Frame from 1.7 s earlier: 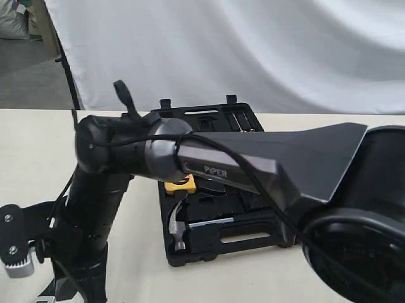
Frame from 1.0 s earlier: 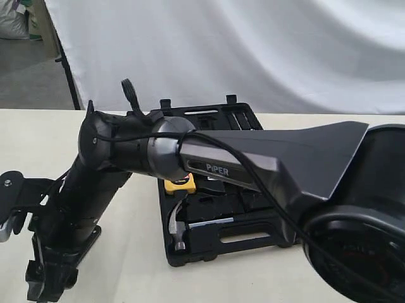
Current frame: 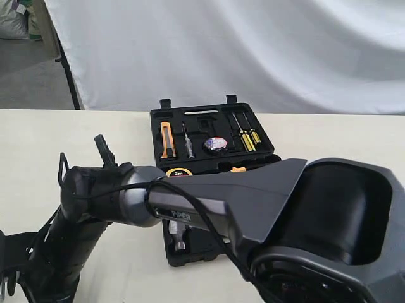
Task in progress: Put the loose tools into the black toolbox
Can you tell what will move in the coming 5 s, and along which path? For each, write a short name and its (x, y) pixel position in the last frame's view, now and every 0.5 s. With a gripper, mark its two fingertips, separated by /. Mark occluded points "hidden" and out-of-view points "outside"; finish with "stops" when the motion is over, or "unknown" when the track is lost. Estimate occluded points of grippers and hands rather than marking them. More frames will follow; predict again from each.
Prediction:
adjustable wrench with black handle: hidden hidden (85, 280) (84, 282) (86, 283) (94, 290) (96, 291) (96, 291) (98, 293) (101, 295) (149, 288)
robot's right gripper: outside/(31, 297) outside/(36, 293) outside/(54, 283) (30, 300)/(56, 256) outside/(57, 275) outside/(60, 284) (57, 300)/(57, 300) (51, 291)/(51, 291) outside/(55, 274) outside/(56, 288) outside/(84, 279)

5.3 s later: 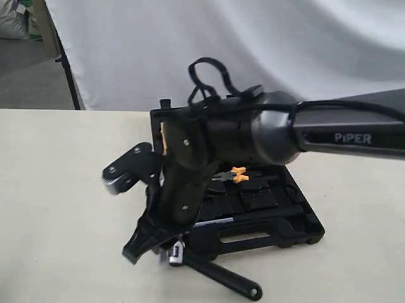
adjustable wrench with black handle: (209, 269) (235, 223) (238, 207) (239, 193) (239, 193) (240, 195) (240, 195) (240, 195) (238, 193) (234, 189) (233, 188)
open black toolbox: (229, 184) (229, 184) (229, 183) (229, 183) (229, 183) (229, 183) (229, 183) (229, 183) (228, 181) (225, 177) (224, 176)
robot's right gripper: (153, 250)/(171, 229) (190, 203)/(204, 187) (191, 211)/(199, 192) (198, 193)/(204, 175) (205, 184)/(205, 184) (189, 180)/(189, 180) (195, 186)/(195, 186) (245, 193)/(245, 193) (242, 195)/(242, 195) (239, 183)/(239, 183) (205, 190)/(205, 190)

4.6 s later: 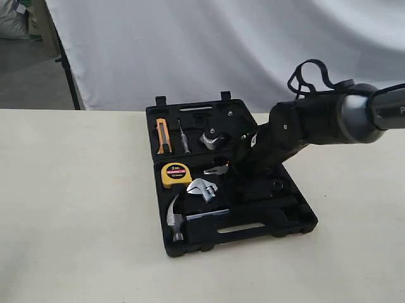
robot's right gripper: (233, 177)/(233, 177) (204, 190)/(204, 190) (204, 164)/(204, 164) (233, 112)/(233, 112) (291, 162)/(291, 162) (336, 182)/(336, 182) (395, 203)/(395, 203) (394, 222)/(394, 222) (371, 268)/(371, 268) (371, 268)/(371, 268) outside

